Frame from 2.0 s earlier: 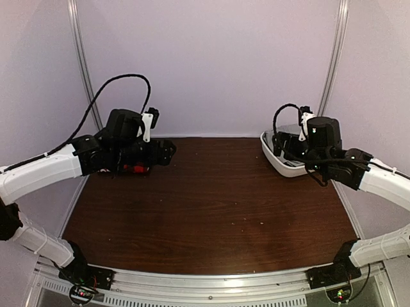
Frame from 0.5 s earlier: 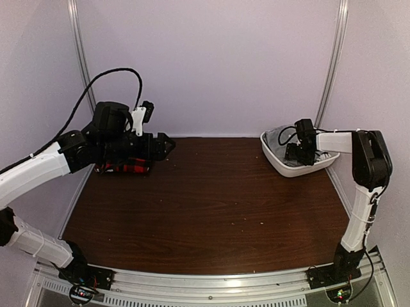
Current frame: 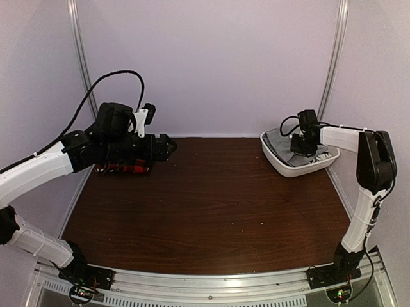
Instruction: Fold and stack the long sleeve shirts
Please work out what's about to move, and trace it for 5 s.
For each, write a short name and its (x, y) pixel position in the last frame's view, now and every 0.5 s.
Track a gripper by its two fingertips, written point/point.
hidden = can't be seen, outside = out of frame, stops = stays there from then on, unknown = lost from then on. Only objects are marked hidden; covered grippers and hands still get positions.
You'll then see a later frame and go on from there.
grey long sleeve shirt: (295, 146) (297, 141) (302, 127) (260, 161) (240, 181) (238, 187) (235, 193) (231, 194) (220, 191) (214, 188) (215, 185)
robot's left gripper: (153, 145)/(176, 146) (155, 146)/(178, 148) (158, 145)/(180, 147) (162, 144)/(183, 146) (176, 178)/(195, 181) (191, 199)/(208, 201) (205, 214)/(219, 215) (209, 210)/(209, 210) (162, 190)/(162, 190) (139, 181)/(139, 181) (133, 159)/(133, 159)
robot's right gripper: (299, 148)/(299, 148) (295, 103)/(296, 103) (314, 42)/(315, 43) (264, 49)/(264, 50) (210, 150)/(221, 151) (238, 153)/(256, 152) (247, 179)/(264, 177) (249, 180)/(266, 178) (248, 190)/(265, 187) (228, 188)/(246, 183) (237, 195)/(251, 190)

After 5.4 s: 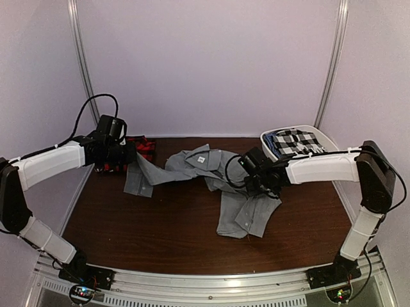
grey long sleeve shirt: (215, 182) (222, 179) (217, 180) (215, 180) (215, 180) (210, 188) (190, 210) (190, 206) (190, 204) (190, 206) (191, 208)
robot's left gripper: (133, 156)/(133, 156) (119, 145)/(119, 145) (125, 133)/(125, 133) (127, 135)/(127, 135) (128, 135)/(128, 135) (131, 135)/(131, 135) (134, 136)/(134, 136) (124, 133)/(124, 133) (117, 116)/(117, 116) (112, 130)/(117, 130) (128, 143)/(142, 141)
robot's right gripper: (256, 185)/(258, 184) (304, 157)/(304, 157) (271, 158)/(286, 156) (238, 212)/(252, 207) (233, 216)/(241, 213) (184, 209)/(184, 209) (144, 241)/(151, 237) (182, 203)/(198, 197) (203, 196)/(219, 191) (210, 206)/(225, 200) (215, 201)/(230, 196)

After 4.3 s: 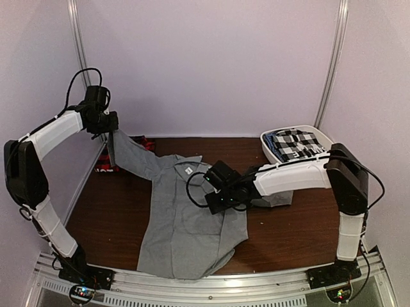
grey long sleeve shirt: (190, 205) (190, 208) (192, 207) (194, 207) (197, 207) (202, 201) (203, 200) (203, 200) (203, 199) (202, 197) (200, 197)
robot's left gripper: (112, 126)/(112, 126) (115, 139)/(129, 137) (157, 175)/(170, 175) (163, 195)/(175, 195) (160, 201)/(172, 201) (157, 202)/(170, 202) (174, 191)/(186, 192) (174, 201)/(186, 201) (171, 200)/(183, 200) (163, 194)/(175, 194) (162, 193)/(174, 194)
robot's right gripper: (210, 205)/(225, 199) (214, 203)/(229, 197) (217, 193)/(230, 190) (232, 173)/(232, 173) (244, 165)/(245, 165) (239, 161)/(248, 161) (231, 163)/(245, 161) (225, 208)/(242, 203) (234, 227)/(252, 221) (251, 223)/(268, 219) (237, 230)/(254, 226)

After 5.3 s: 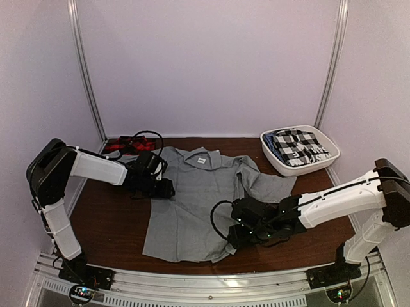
grey long sleeve shirt: (200, 197) (201, 197) (204, 200) (204, 203) (204, 204) (202, 206) (197, 210) (194, 213) (194, 213) (195, 211) (195, 208)
robot's left gripper: (162, 194)/(174, 194) (161, 193)/(173, 193) (159, 192)/(171, 192) (156, 193)/(171, 193) (160, 209)/(175, 208) (143, 229)/(158, 225) (130, 232)/(146, 228) (137, 208)/(154, 206) (157, 207)/(173, 205) (159, 211)/(174, 209) (155, 217)/(170, 216)
robot's right gripper: (228, 240)/(241, 237) (246, 241)/(247, 241) (274, 244)/(276, 244) (264, 242)/(280, 238) (228, 208)/(245, 206) (225, 206)/(241, 205) (227, 222)/(243, 220) (215, 183)/(233, 182) (204, 184)/(220, 180) (210, 174)/(225, 171) (228, 149)/(243, 149)

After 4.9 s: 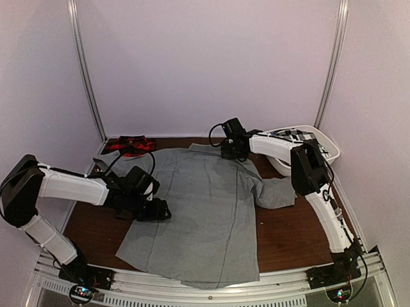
robot's left gripper: (155, 217)/(171, 216) (154, 218)/(170, 216) (157, 214)/(172, 212) (158, 215)/(173, 214) (157, 215)/(172, 214) (151, 214)/(166, 213) (150, 214)/(166, 214) (179, 209)/(195, 214) (221, 250)/(236, 261) (241, 273)/(252, 282) (247, 279)/(252, 283)
robot's right gripper: (226, 152)/(241, 152) (232, 149)/(249, 148) (263, 160)/(281, 161) (291, 181)/(306, 186) (288, 189)/(294, 192) (307, 170)/(307, 170) (309, 144)/(309, 144) (291, 153)/(292, 153) (288, 156)/(289, 156) (287, 160)/(287, 160) (287, 160)/(287, 160)

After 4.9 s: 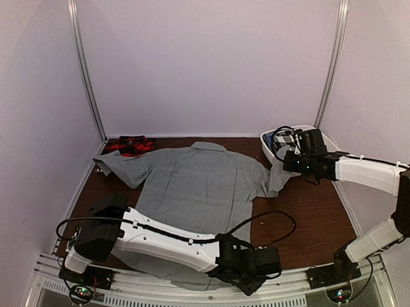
grey long sleeve shirt: (192, 207) (192, 207) (187, 204) (181, 204) (178, 205) (176, 205) (176, 206) stops
robot's left gripper: (247, 278)/(254, 284) (246, 277)/(246, 277) (221, 258)/(221, 258) (189, 253)/(189, 253) (180, 257)/(180, 257) (180, 264)/(180, 264) (178, 266)/(178, 266) (177, 269)/(177, 269) (175, 270)/(175, 270) (174, 271)/(174, 271) (165, 271)/(173, 273)
robot's right gripper: (287, 161)/(287, 161) (287, 159)/(288, 159) (276, 138)/(276, 138) (234, 125)/(234, 125) (216, 117)/(216, 117) (211, 121)/(211, 121) (212, 124)/(212, 124) (213, 122)/(213, 122) (210, 121)/(210, 121) (205, 123)/(205, 123) (202, 125)/(203, 125)

